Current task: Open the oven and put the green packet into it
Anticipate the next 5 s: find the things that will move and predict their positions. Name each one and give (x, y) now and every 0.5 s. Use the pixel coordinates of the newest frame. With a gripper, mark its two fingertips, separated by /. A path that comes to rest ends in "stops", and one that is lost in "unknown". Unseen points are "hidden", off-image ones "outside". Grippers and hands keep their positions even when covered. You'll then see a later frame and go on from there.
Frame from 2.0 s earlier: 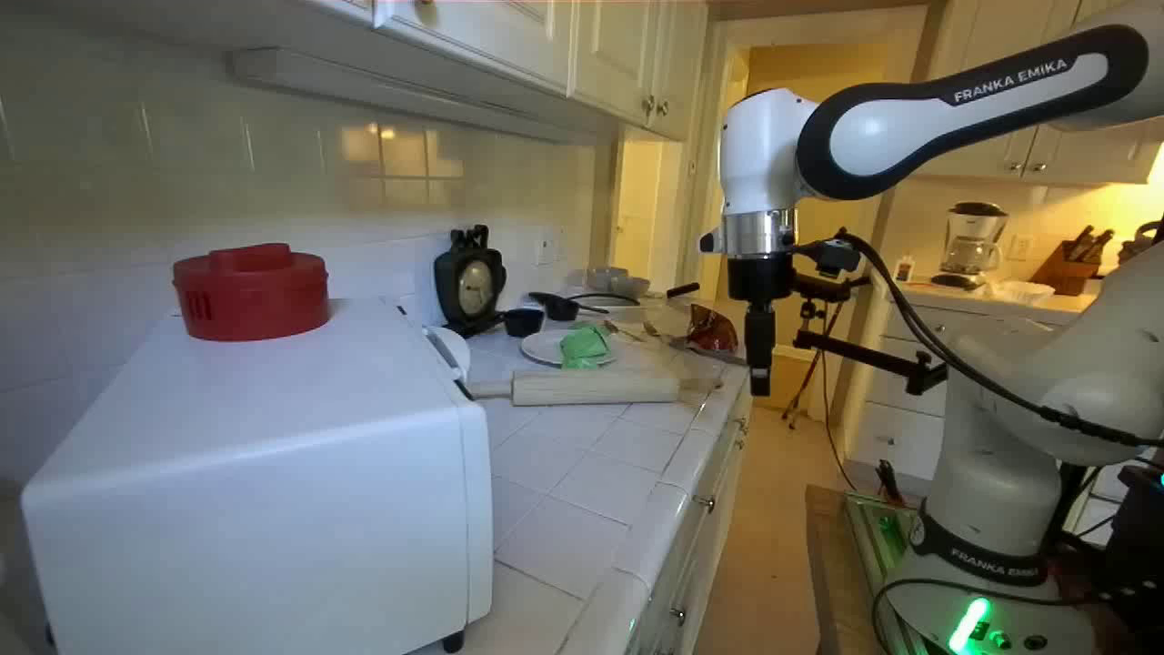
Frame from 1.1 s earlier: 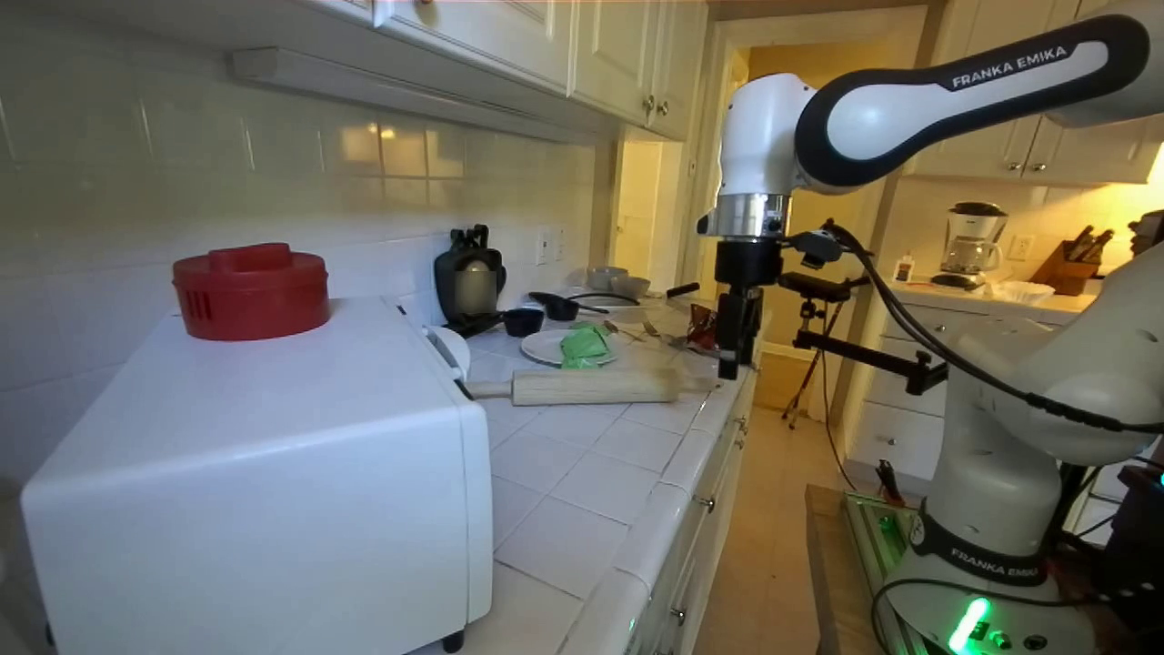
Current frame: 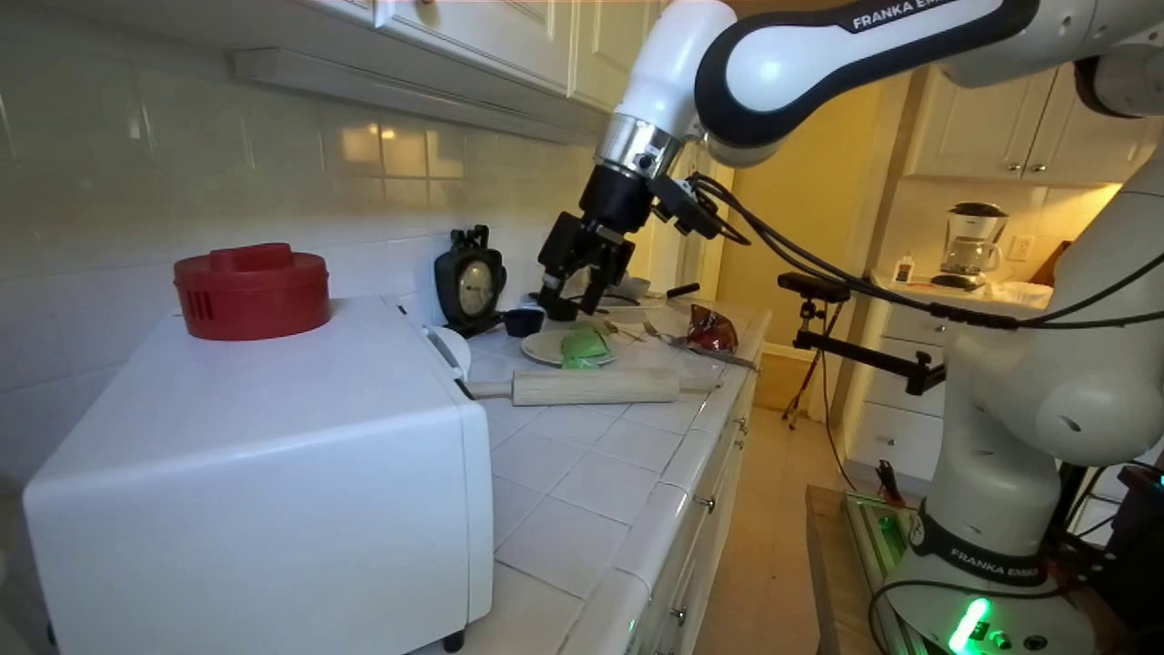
glass oven door with handle: (447, 422) (447, 422) (447, 422) (447, 422) (449, 423) (454, 424) (475, 429) (490, 437) (500, 448) (511, 462) (513, 466)
gripper: (583, 311)/(544, 308) (549, 324)/(508, 322) (521, 324)/(470, 307) (501, 344)/(445, 317) (487, 372)/(432, 338) (499, 380)/(445, 338) (540, 400)/(490, 348) (567, 419)/(523, 364) (580, 437)/(542, 379) (608, 470)/(570, 413) (613, 478)/(573, 420)

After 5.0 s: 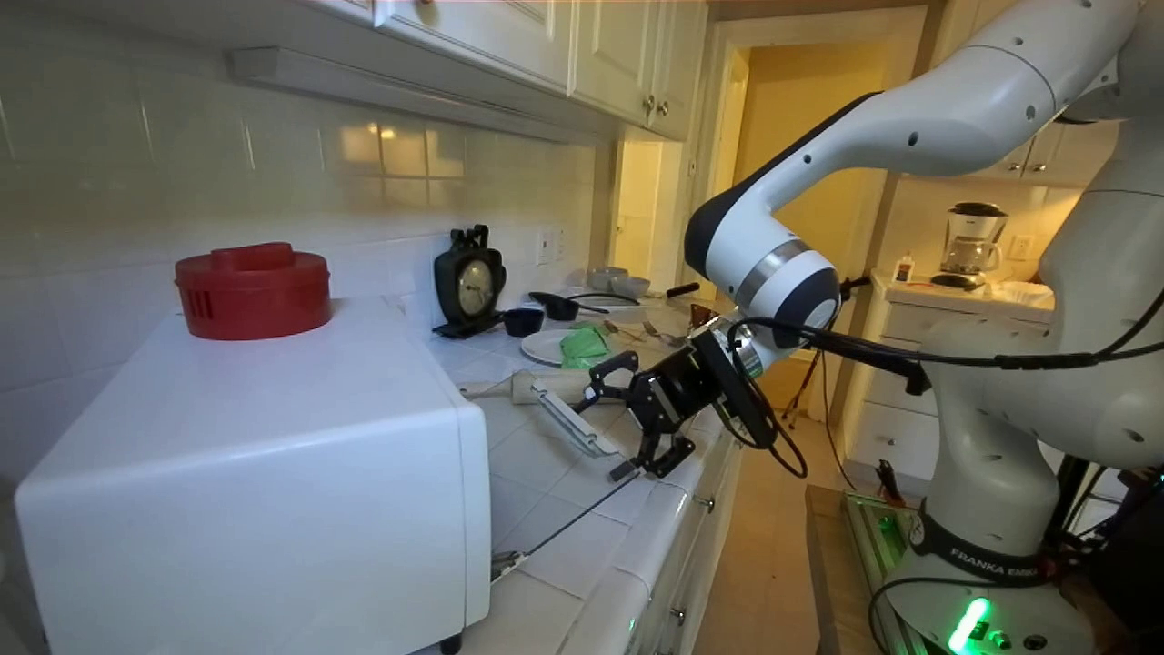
glass oven door with handle: (513, 466) (515, 501) stops
white toaster oven: (266, 482) (240, 495) stops
gripper: (613, 478)/(573, 420) (659, 541)/(597, 484) (770, 552)/(699, 507) (816, 461)/(744, 431) (804, 459)/(735, 426) (786, 417)/(730, 376) (782, 383)/(744, 343) (780, 371)/(753, 333) (792, 372)/(750, 335) (795, 359)/(745, 329) (791, 366)/(737, 341)

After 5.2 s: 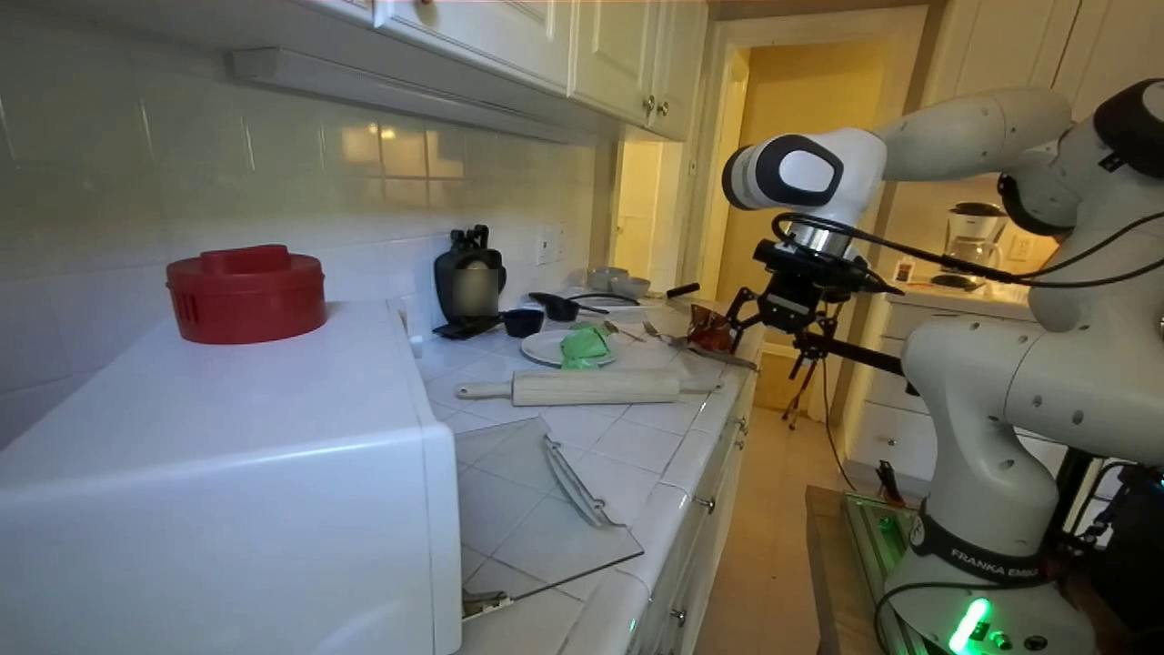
gripper: (787, 377)/(733, 354) (791, 376)/(736, 355) (806, 399)/(753, 389) (816, 372)/(766, 373) (811, 327)/(764, 329) (795, 323)/(751, 323) (772, 296)/(733, 294) (735, 275)/(696, 274) (727, 279)/(689, 277) (712, 281)/(676, 281) (661, 291)/(627, 292)

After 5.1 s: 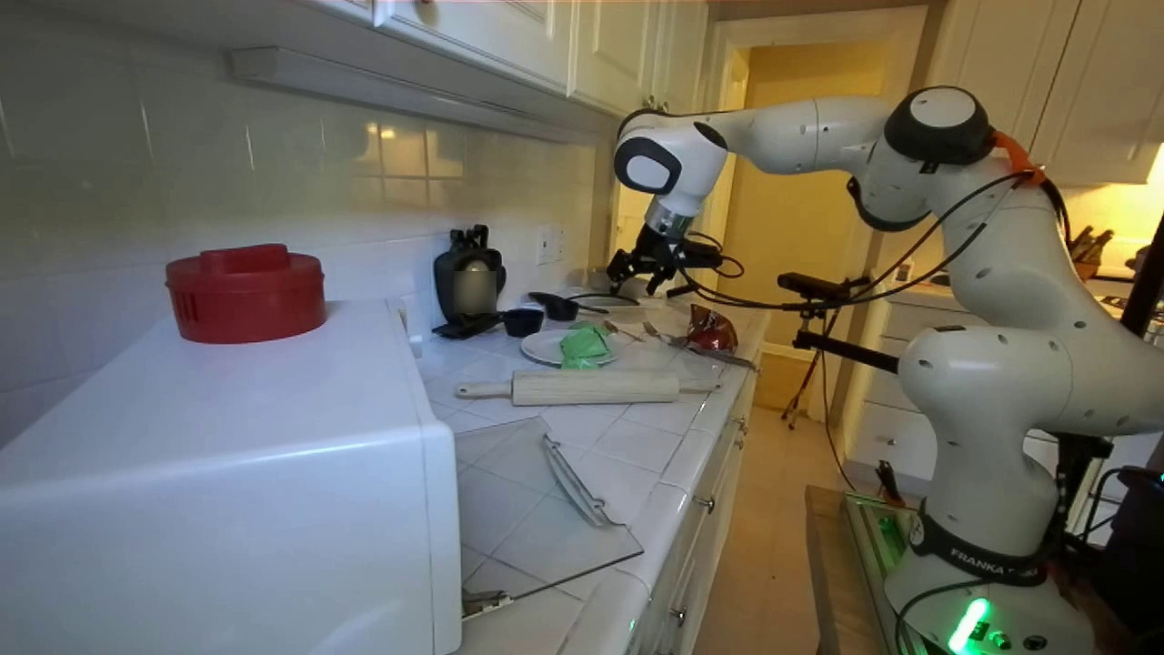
green packet: (584, 344) (584, 344) (584, 344) (579, 344) (572, 342) (571, 336) (580, 334) (594, 337) (582, 342) (559, 343) (544, 340)
gripper: (649, 293)/(615, 294) (637, 306)/(602, 305) (621, 326)/(586, 322) (597, 339)/(570, 337) (588, 334)/(579, 333) (582, 325)/(582, 325) (595, 331)/(594, 331) (609, 328)/(609, 327) (594, 334)/(594, 334) (571, 332)/(570, 332) (558, 326)/(557, 326)

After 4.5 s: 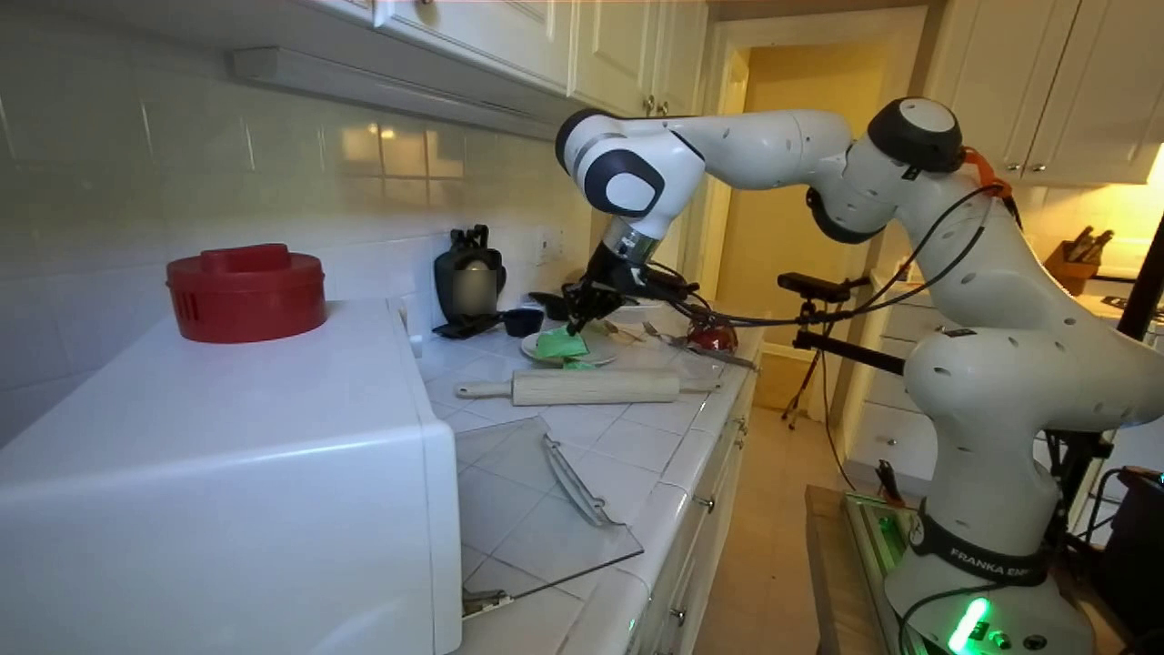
green packet: (560, 344) (546, 339) (522, 350) (506, 364) (485, 359) (460, 358) (429, 373) (429, 375) (431, 380) (424, 391) (413, 402)
gripper: (573, 333)/(572, 333) (559, 326)/(558, 326) (532, 336)/(532, 336) (519, 346)/(518, 346) (527, 342)/(526, 343) (460, 339)/(459, 339) (428, 357)/(428, 357) (431, 358)/(431, 358) (440, 358)/(439, 358) (426, 363)/(426, 363) (414, 403)/(413, 403)

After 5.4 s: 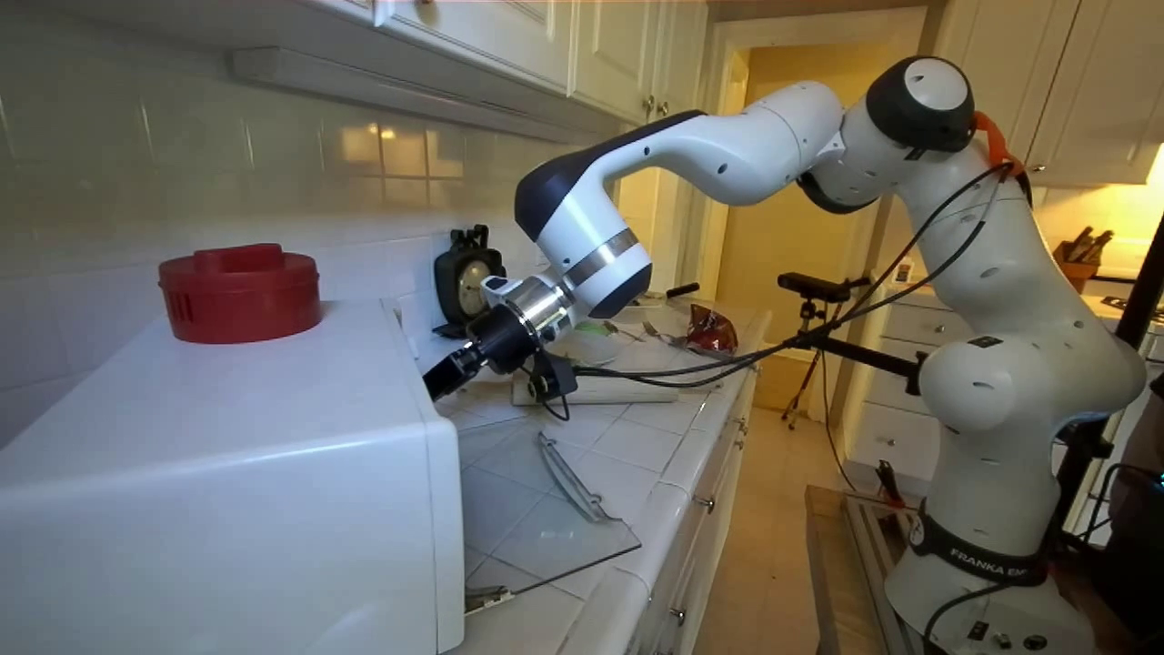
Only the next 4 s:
gripper: (392, 419)/(392, 419) (357, 414)/(358, 414) (346, 414)/(347, 416) (371, 382)/(371, 383) (400, 392)/(400, 392) (376, 402)/(376, 402) (339, 404)/(338, 407) (362, 402)/(358, 411) (429, 385)/(423, 393)

